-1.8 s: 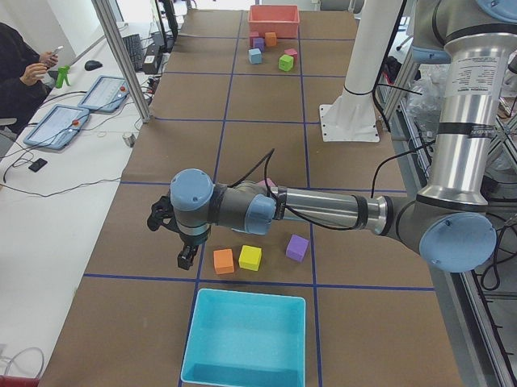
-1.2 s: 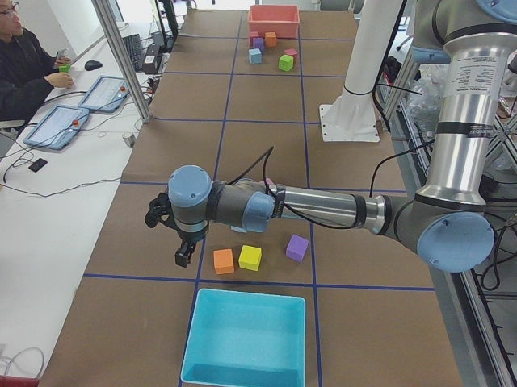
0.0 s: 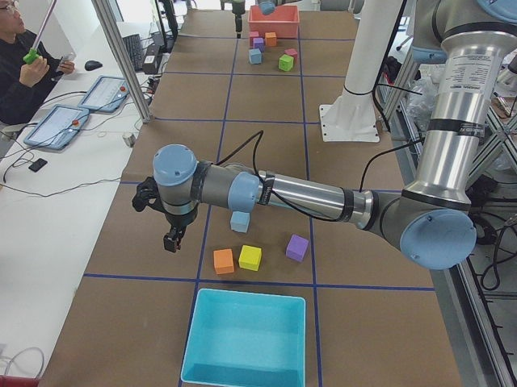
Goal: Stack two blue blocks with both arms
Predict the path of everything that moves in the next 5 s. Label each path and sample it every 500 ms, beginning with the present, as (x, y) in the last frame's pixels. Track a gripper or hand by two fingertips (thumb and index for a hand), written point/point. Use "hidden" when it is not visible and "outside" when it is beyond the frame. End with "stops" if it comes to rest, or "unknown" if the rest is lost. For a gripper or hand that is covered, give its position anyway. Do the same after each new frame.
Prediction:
light blue block: (255, 56) (255, 56) (255, 56) (255, 56) (255, 56) (255, 56) (254, 56) (254, 58) (253, 72) (252, 85) (252, 99)
green-handled reacher tool: (42, 30) (35, 31) (28, 33) (47, 42) (71, 52) (81, 57) stops
hand on the left: (40, 59)/(47, 61) (37, 59)/(44, 62) (34, 60)/(40, 63) (43, 66)/(49, 69) (55, 73)/(60, 76) (57, 70)/(63, 74) (52, 62)/(60, 65) (48, 54)/(57, 58) (48, 56)/(57, 60) stops
hand on the right: (66, 62)/(74, 65) (66, 62)/(74, 65) (66, 62)/(74, 65) (61, 56)/(69, 60) (56, 48)/(63, 55) (54, 46)/(61, 53) (53, 47)/(60, 53) (53, 48)/(59, 54) (53, 49)/(60, 56) (54, 51)/(61, 58) (54, 52)/(61, 60)
robot's left gripper: (177, 247)/(191, 220) (177, 246)/(191, 218) (177, 245)/(191, 218) (177, 246)/(191, 219) (177, 246)/(191, 219) (177, 246)/(191, 219) (177, 246)/(191, 219) (177, 246)/(191, 219) (177, 245)/(190, 218) (175, 241)/(188, 214) (174, 236)/(186, 209)
robot's right gripper: (240, 40)/(239, 34) (252, 51)/(250, 44) (258, 55)/(255, 47) (259, 58)/(255, 50) (259, 61)/(254, 52) (259, 61)/(254, 53) (258, 62)/(254, 57) (256, 62)/(253, 58) (243, 60)/(241, 55) (246, 80)/(245, 74) (253, 107)/(254, 101)

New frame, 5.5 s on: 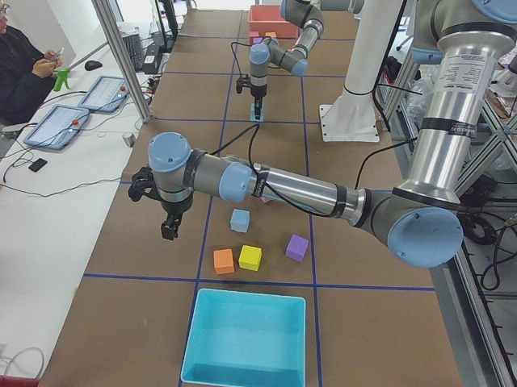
robot's left gripper: (174, 235)/(186, 208) (174, 235)/(186, 208) (176, 232)/(187, 205) (188, 219)/(197, 195) (198, 220)/(206, 199) (210, 223)/(216, 203) (222, 227)/(227, 207) (231, 228)/(235, 209) (236, 232)/(240, 213) stops
robot's right gripper: (258, 120)/(258, 114) (257, 122)/(258, 115) (255, 121)/(257, 111) (233, 97)/(235, 87) (212, 38)/(212, 30) outside outside stops

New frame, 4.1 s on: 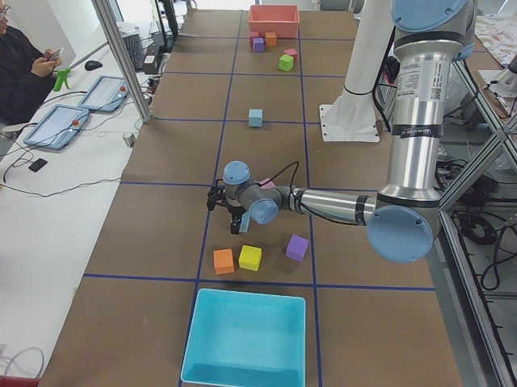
light blue block: (240, 221) (239, 217) (239, 213) (238, 198) (238, 148) (241, 112) (248, 104) (250, 105) stops
robot's left gripper: (236, 232)/(240, 213) (237, 230)/(240, 217) (237, 228)/(239, 216) (234, 211)/(236, 199) (225, 144)/(226, 134) (241, 119)/(240, 110) (248, 111)/(247, 103) (250, 110)/(248, 103) (250, 114)/(249, 107) stops

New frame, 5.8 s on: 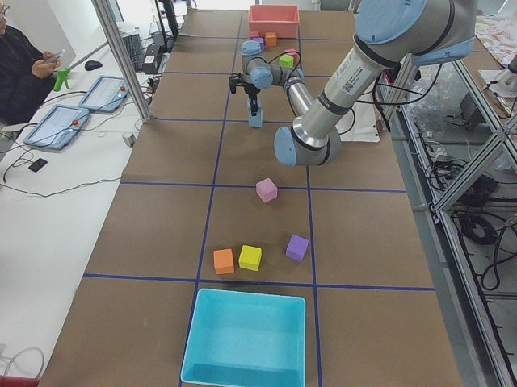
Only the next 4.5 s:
robot's left gripper: (253, 117)/(252, 109) (254, 117)/(253, 105) (246, 108)/(246, 94) (207, 126)/(212, 109) (181, 180)/(193, 159) (181, 226)/(196, 202) (182, 251)/(198, 225) (179, 254)/(194, 228) stops

